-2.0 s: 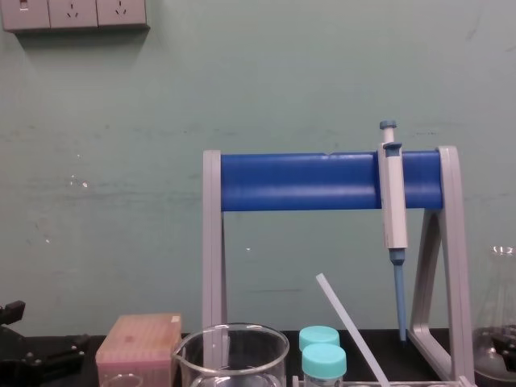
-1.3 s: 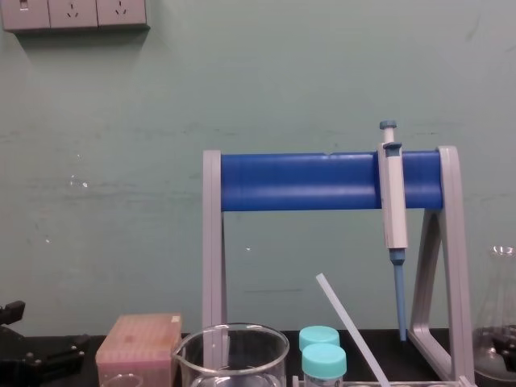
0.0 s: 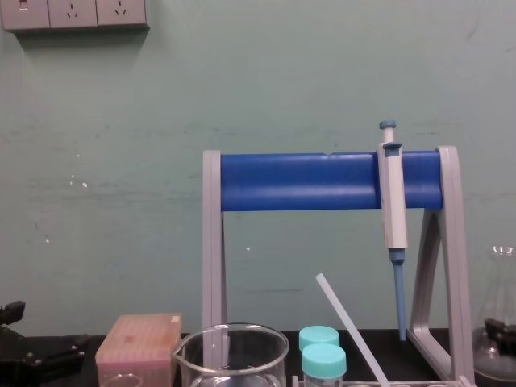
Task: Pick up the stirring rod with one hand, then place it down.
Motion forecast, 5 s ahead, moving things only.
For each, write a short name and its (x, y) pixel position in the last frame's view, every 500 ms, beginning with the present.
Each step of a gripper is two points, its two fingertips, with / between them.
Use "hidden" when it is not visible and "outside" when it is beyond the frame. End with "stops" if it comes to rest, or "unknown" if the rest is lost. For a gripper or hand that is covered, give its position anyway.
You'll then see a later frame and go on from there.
white stirring rod: (382, 378) (382, 378) (382, 378) (382, 378) (382, 378) (382, 378) (382, 378) (384, 365) (388, 333) (408, 257) (446, 192)
right gripper: (488, 328)/(514, 304) (425, 322)/(458, 297) (362, 317)/(400, 291) (310, 313)/(352, 286) (301, 317)/(343, 291) (300, 317)/(337, 294) (310, 311)/(329, 299) (324, 292)/(330, 288) (341, 251)/(347, 247) (375, 174)/(381, 171) (424, 111)/(430, 108)

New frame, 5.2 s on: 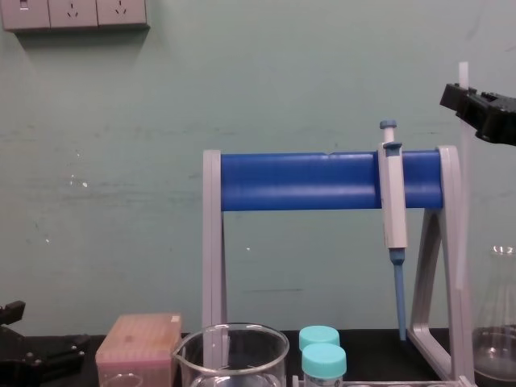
white stirring rod: (464, 177) (464, 180) (464, 184) (463, 186) (461, 187) (458, 188) (457, 190) (445, 210) (428, 247) (410, 283) (399, 323)
right gripper: (444, 96)/(451, 94) (443, 100)/(450, 97) (442, 103)/(449, 101) (441, 106)/(448, 103) (439, 107)/(446, 104) (436, 108)/(443, 106) (435, 110)/(441, 107) (421, 125)/(427, 123) (399, 156)/(405, 153) (377, 191)/(383, 188) (361, 233)/(367, 230)

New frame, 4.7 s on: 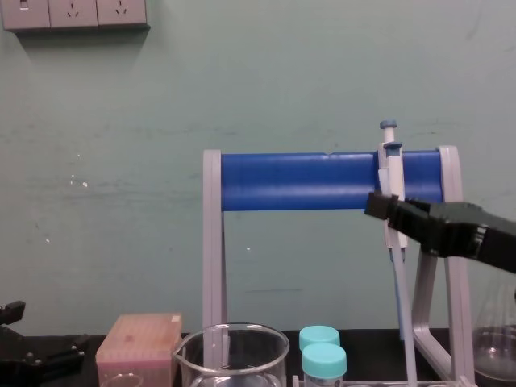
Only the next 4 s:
white stirring rod: (401, 297) (397, 341) (397, 371) (399, 374) (391, 376) (385, 377) stops
right gripper: (368, 205)/(374, 202) (356, 252)/(363, 248) (354, 284)/(360, 280) (355, 286)/(361, 282) (343, 288)/(367, 277) (360, 290)/(398, 274) (420, 294)/(468, 276) (464, 319)/(509, 300) (472, 323)/(514, 304)

